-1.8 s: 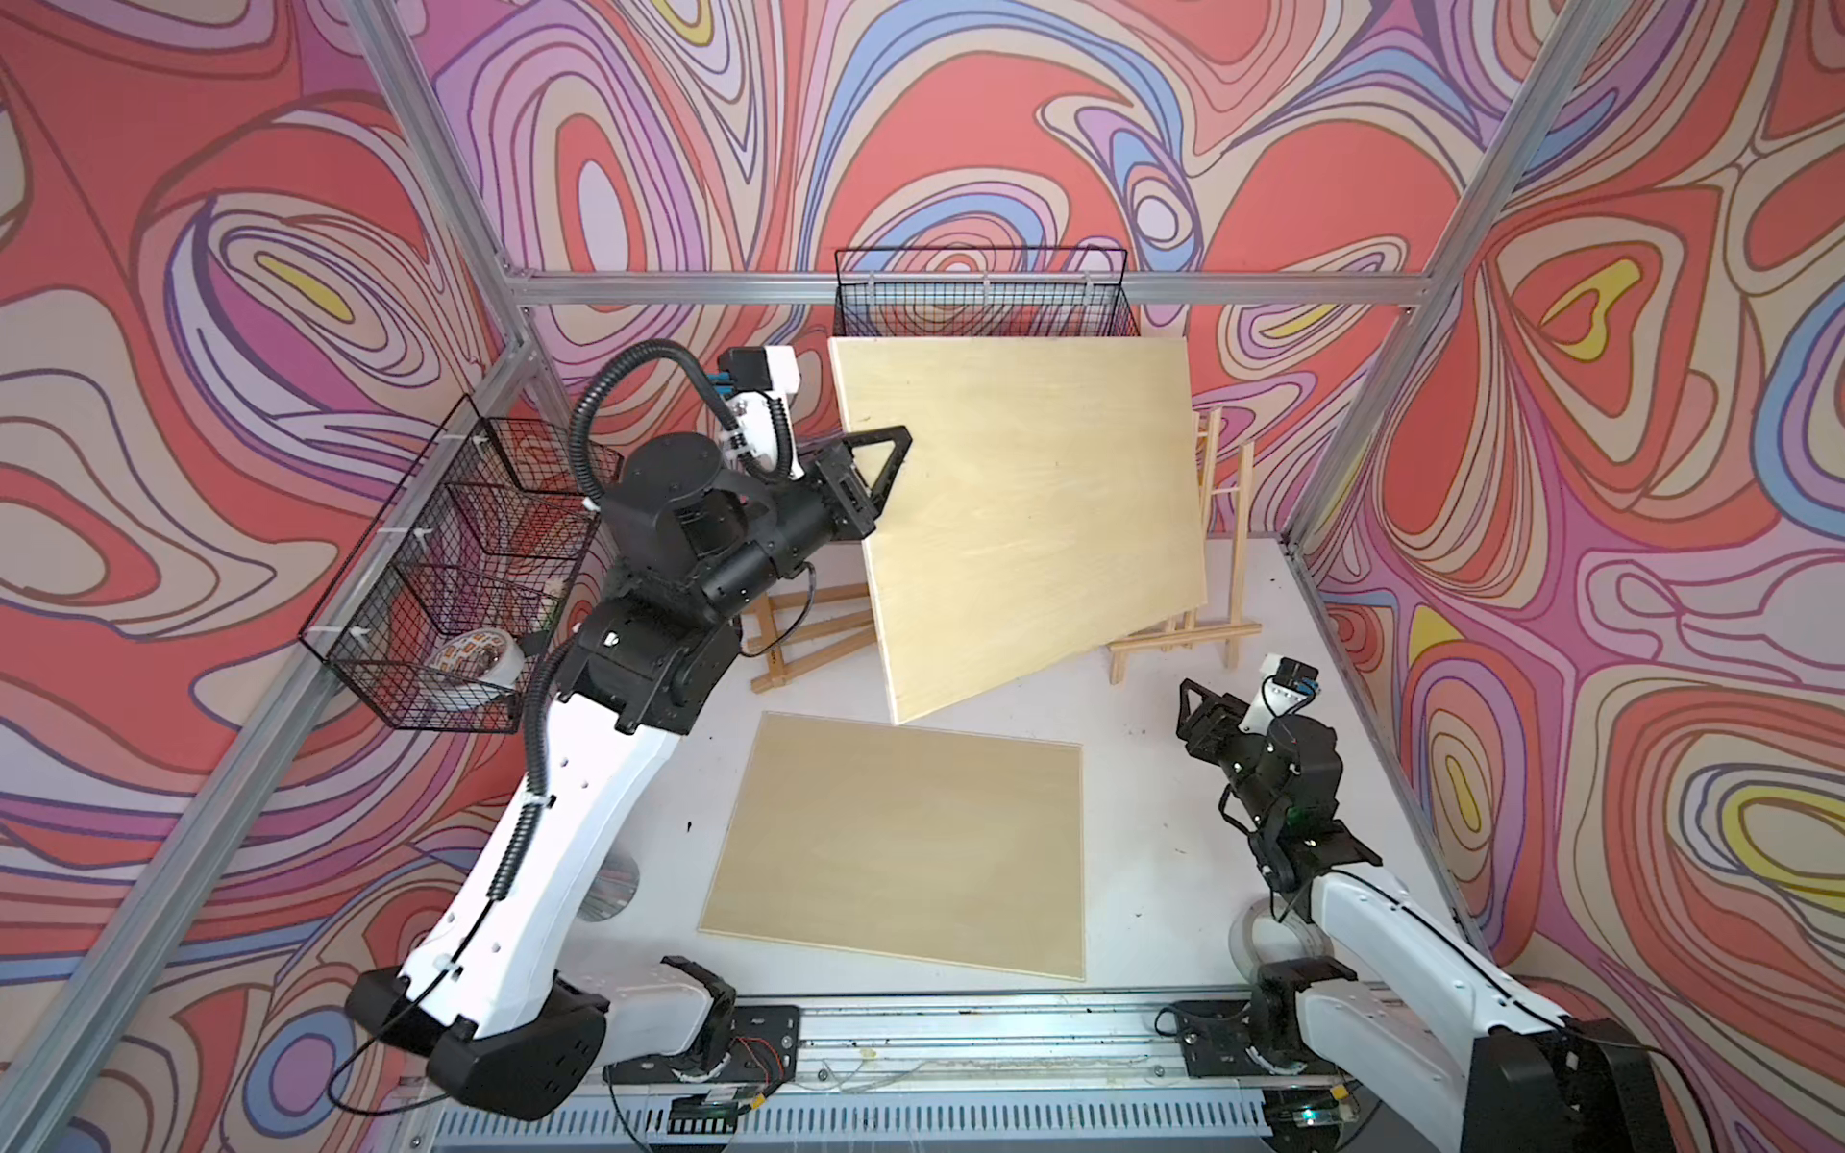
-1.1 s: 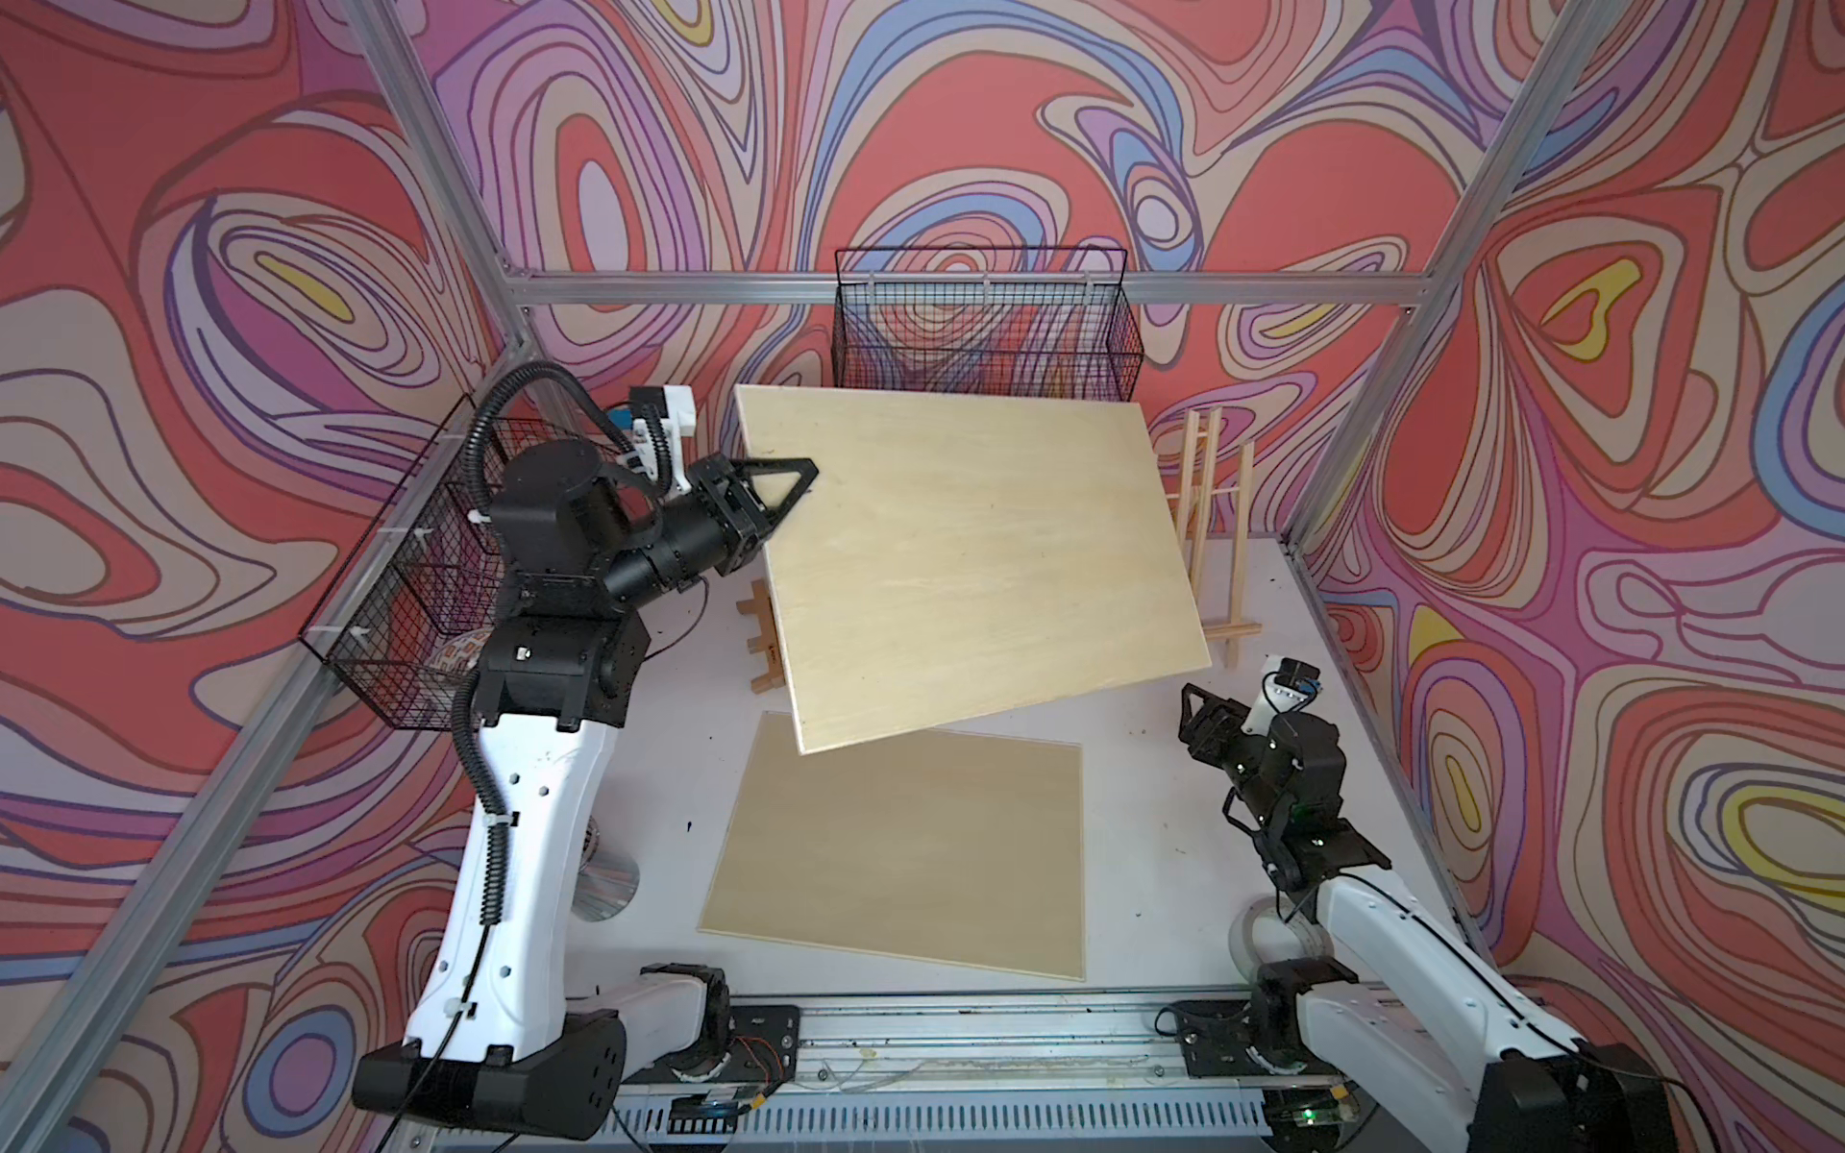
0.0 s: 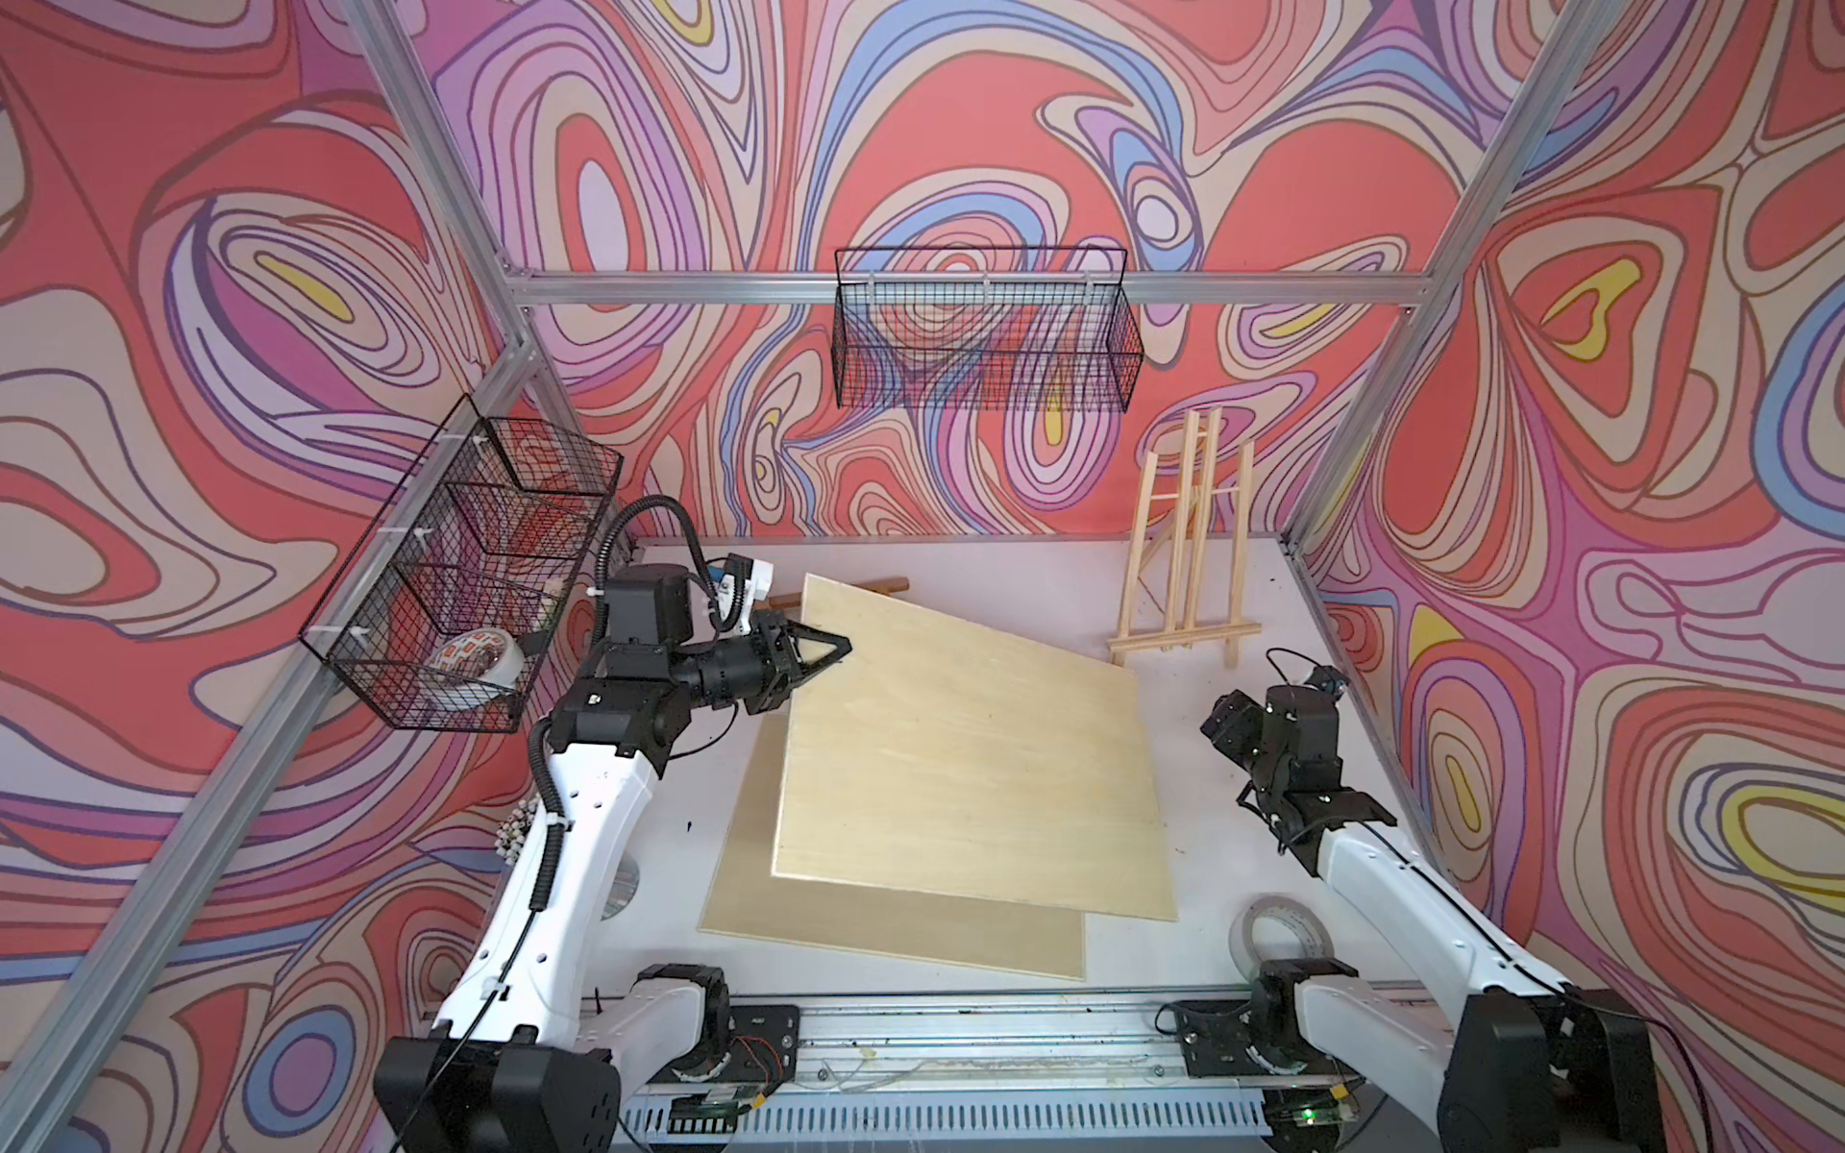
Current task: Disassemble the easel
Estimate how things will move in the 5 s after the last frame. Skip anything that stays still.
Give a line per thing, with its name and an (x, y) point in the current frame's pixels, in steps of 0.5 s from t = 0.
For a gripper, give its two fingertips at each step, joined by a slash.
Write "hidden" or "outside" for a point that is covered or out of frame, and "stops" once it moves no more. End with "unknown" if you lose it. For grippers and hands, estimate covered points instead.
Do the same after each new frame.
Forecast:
light plywood board: (969, 761) (954, 810) (960, 804) (957, 793) (943, 781) (943, 790) (943, 806) (943, 822) (943, 822) (934, 822) (901, 824)
robot's left gripper: (846, 648)/(848, 645) (843, 698)/(846, 695) (846, 702)/(850, 699) (840, 698)/(845, 693) (798, 718)/(814, 705) (791, 730)/(811, 714) (761, 764)/(793, 741) (763, 769)/(797, 741) (776, 751)/(819, 726) (795, 752)/(844, 732) (800, 752)/(851, 733)
robot's right gripper: (1222, 700)/(1270, 736) (1159, 706)/(1197, 730) (1120, 709)/(1150, 729) (1108, 711)/(1134, 734) (1105, 722)/(1130, 746) (1088, 736)/(1112, 760) (1076, 739)/(1095, 757) (1075, 743)/(1095, 760) (1089, 751)/(1112, 778) (1087, 801)/(1118, 827) (1041, 816)/(1077, 838)

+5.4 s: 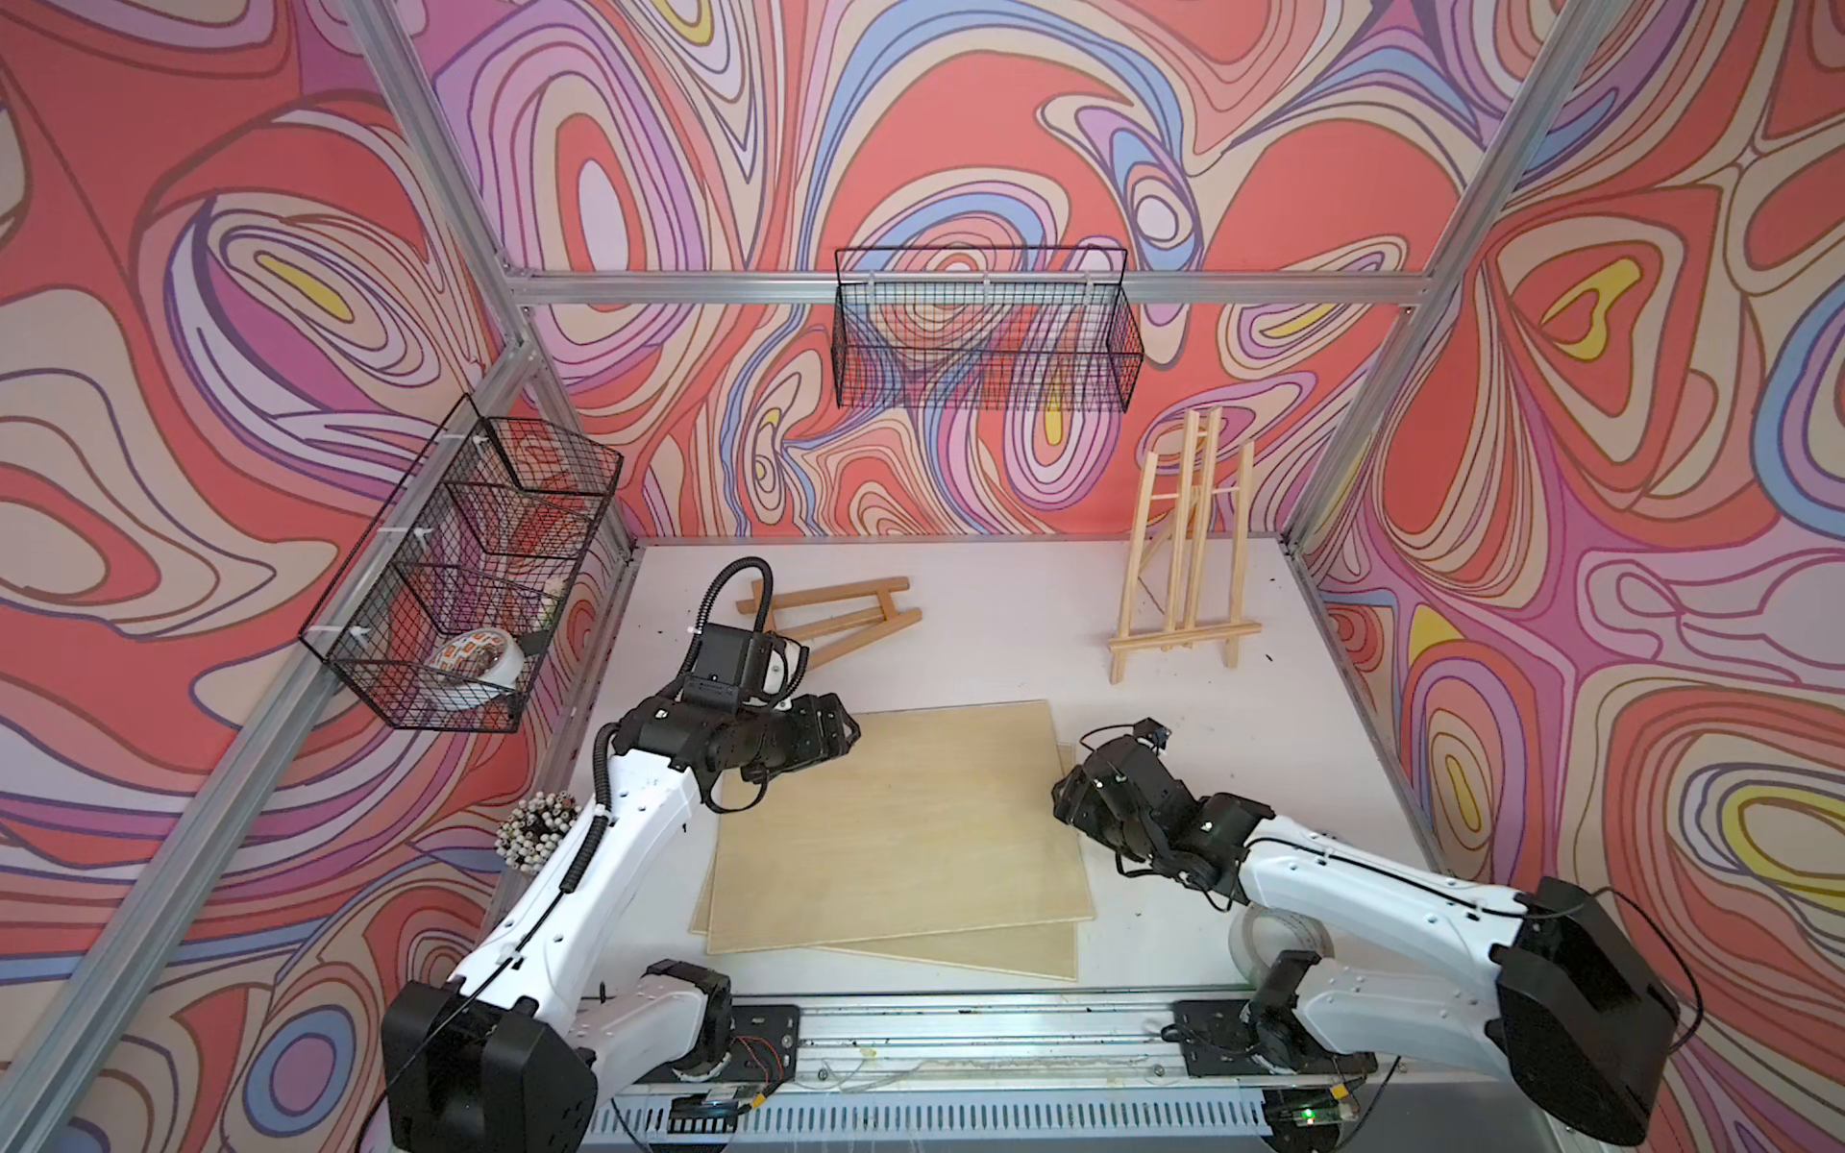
pale wooden easel: (1188, 553) (1188, 553) (1188, 553) (1182, 551) (1182, 548) (1205, 548) (1142, 545) (1098, 591) stops
robot's left gripper: (806, 751)/(858, 732) (813, 745)/(866, 728) (803, 739)/(866, 721) (801, 738)/(865, 719) (803, 737)/(867, 719) (806, 734)/(865, 719) (833, 721)/(879, 712) (933, 652)/(957, 647) (957, 609)/(966, 607) (1001, 646)/(1006, 645) (1003, 659)/(1008, 658)
robot's right gripper: (1056, 789)/(1099, 812) (1087, 609)/(1142, 621) (1108, 529)/(1150, 536) (1101, 536)/(1132, 538) (1115, 550)/(1124, 551) (1135, 551)/(1144, 550) (1094, 560)/(1100, 557) (1070, 613)/(1072, 608) stops

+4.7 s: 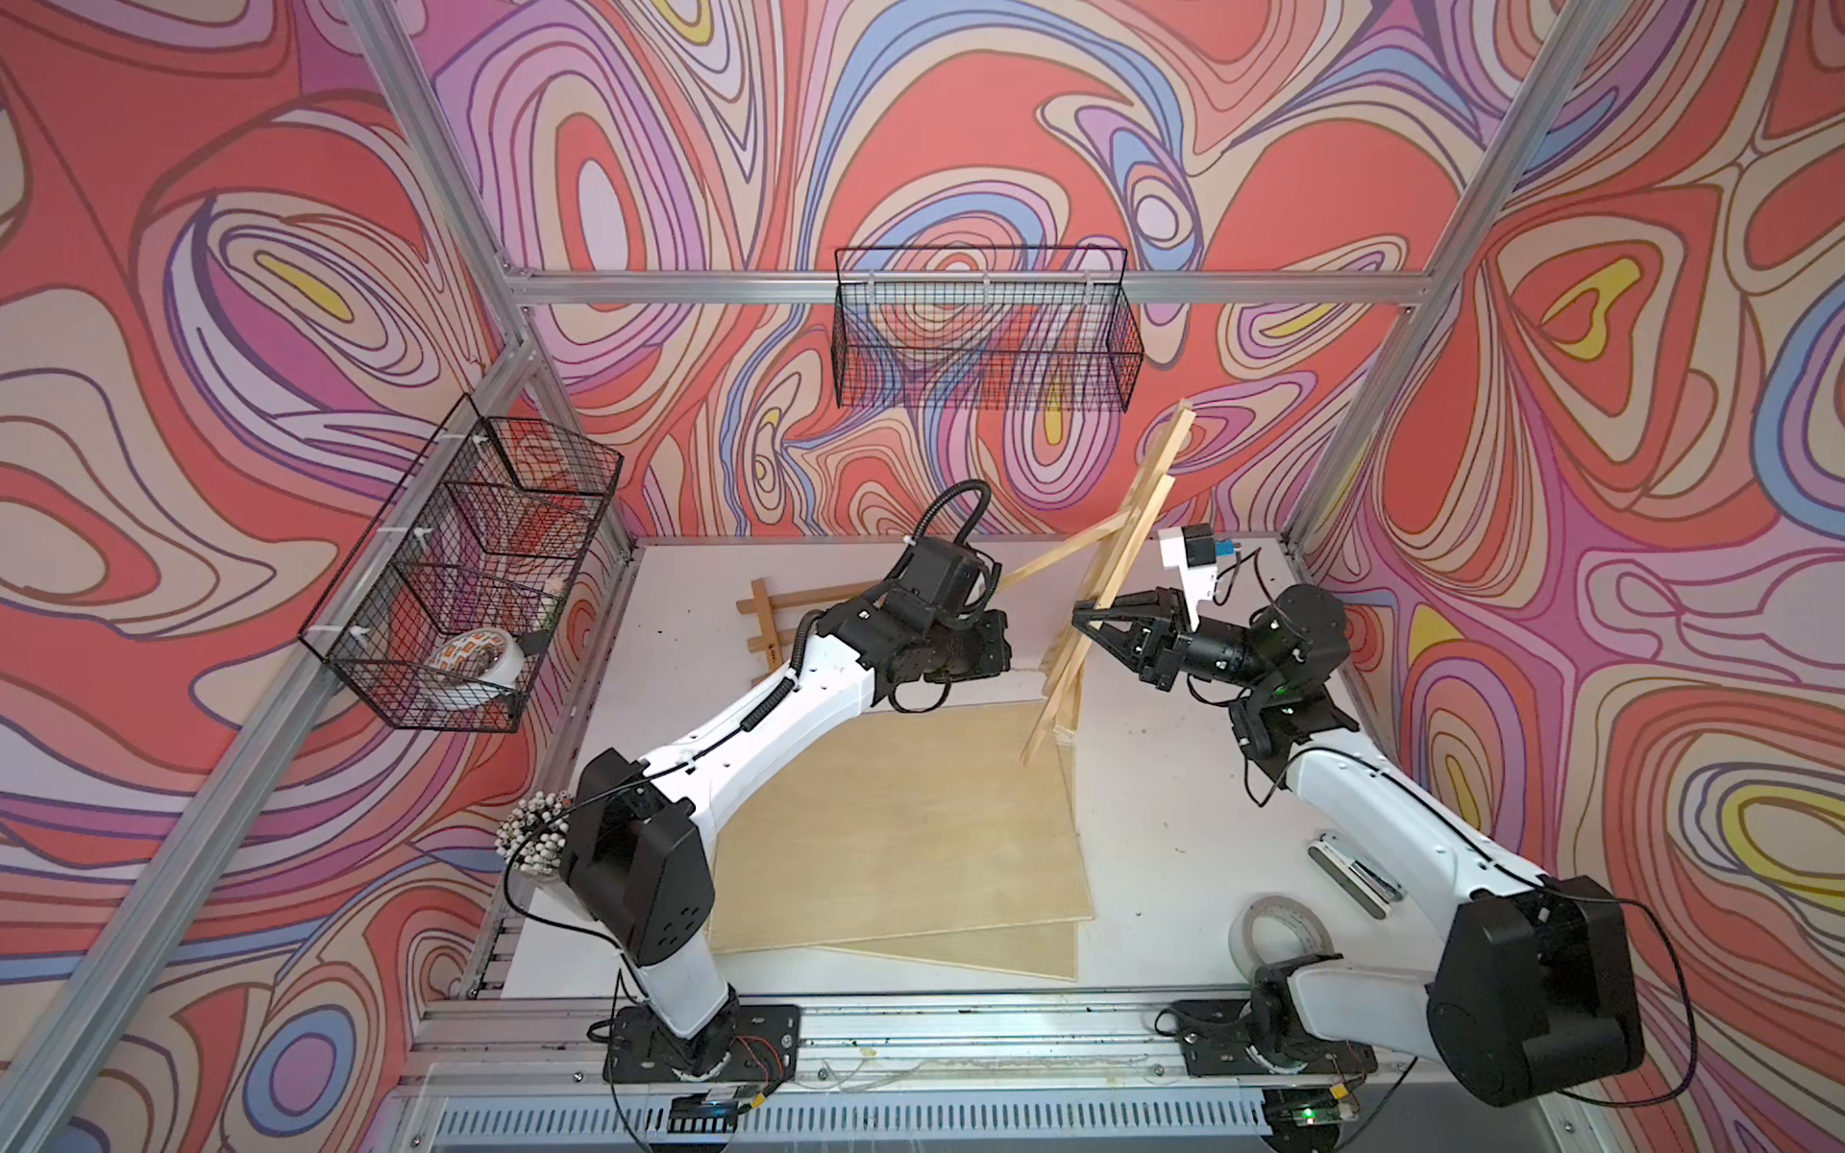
pale wooden easel: (1104, 582) (1104, 582) (1104, 582) (1104, 591) (1111, 591) (1115, 591) (1131, 592) (1170, 600) (1202, 622) (1185, 646) (1174, 641)
robot's left gripper: (1006, 653)/(1012, 653) (985, 637)/(992, 637) (986, 592)/(989, 592) (1010, 648)/(1012, 648) (1049, 667)/(1050, 667) (1068, 675)/(1069, 675) (998, 669)/(1006, 665) (941, 649)/(965, 643) (868, 707)/(907, 710) stops
robot's right gripper: (1075, 615)/(1076, 609) (1076, 617)/(1076, 611) (1076, 617)/(1076, 611) (1077, 617)/(1077, 610) (1077, 619)/(1077, 612) (1078, 618)/(1078, 612) (1084, 603)/(1088, 600) (1121, 587)/(1129, 589) (1151, 589)/(1160, 592) (1123, 607)/(1131, 610) (1112, 613)/(1121, 617)

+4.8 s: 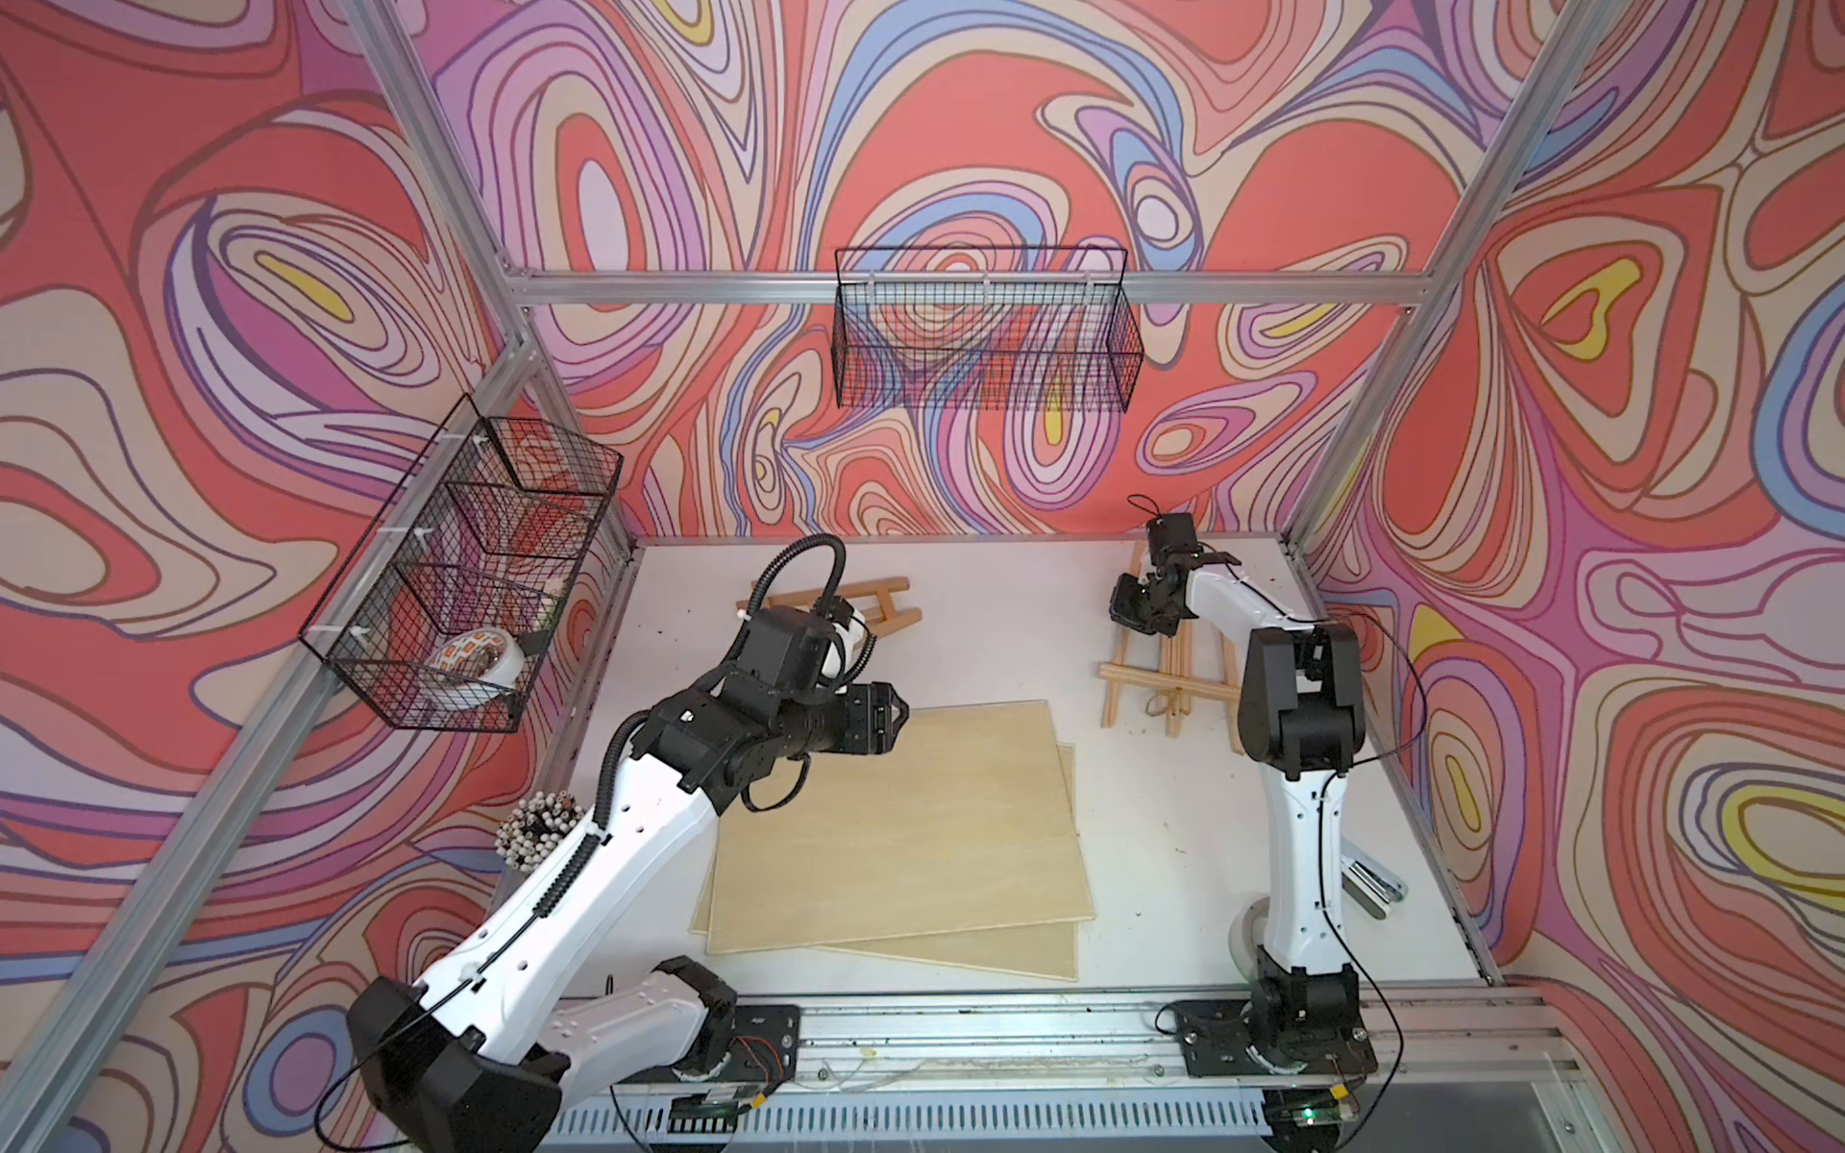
robot's left gripper: (858, 710)/(907, 712) (847, 708)/(909, 710) (818, 702)/(891, 704) (739, 692)/(822, 684) (699, 667)/(789, 658) (719, 615)/(793, 598) (680, 687)/(748, 665) (727, 694)/(794, 687) (735, 697)/(802, 695) (713, 694)/(782, 693) (722, 701)/(789, 704)
robot's right gripper: (1114, 617)/(1123, 620) (1104, 602)/(1123, 613) (1125, 573)/(1153, 590) (1225, 572)/(1264, 595) (1269, 626)/(1339, 668) (1186, 661)/(1260, 667) (1151, 694)/(1218, 686) (1148, 706)/(1214, 700) (1152, 693)/(1220, 686) stops

